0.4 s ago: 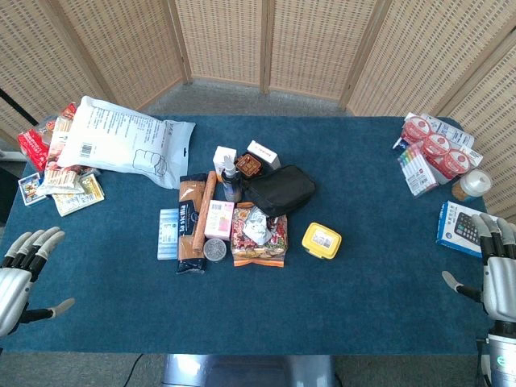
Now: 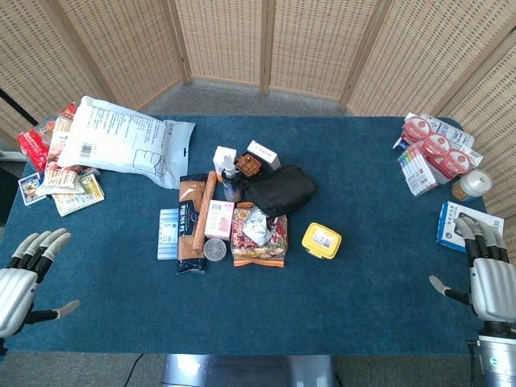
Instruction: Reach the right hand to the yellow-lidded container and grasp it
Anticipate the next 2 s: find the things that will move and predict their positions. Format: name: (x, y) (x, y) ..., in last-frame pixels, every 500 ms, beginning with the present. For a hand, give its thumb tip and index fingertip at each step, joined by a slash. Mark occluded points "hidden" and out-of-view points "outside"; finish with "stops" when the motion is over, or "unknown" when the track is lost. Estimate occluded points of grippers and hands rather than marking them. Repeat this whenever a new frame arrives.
left robot hand: (78, 302)/(69, 235) (77, 302)/(69, 234) (74, 298)/(66, 230) stops
right robot hand: (431, 277)/(456, 219) (369, 281)/(375, 224) (325, 272)/(327, 218) (312, 265)/(314, 215) (311, 256)/(314, 218)

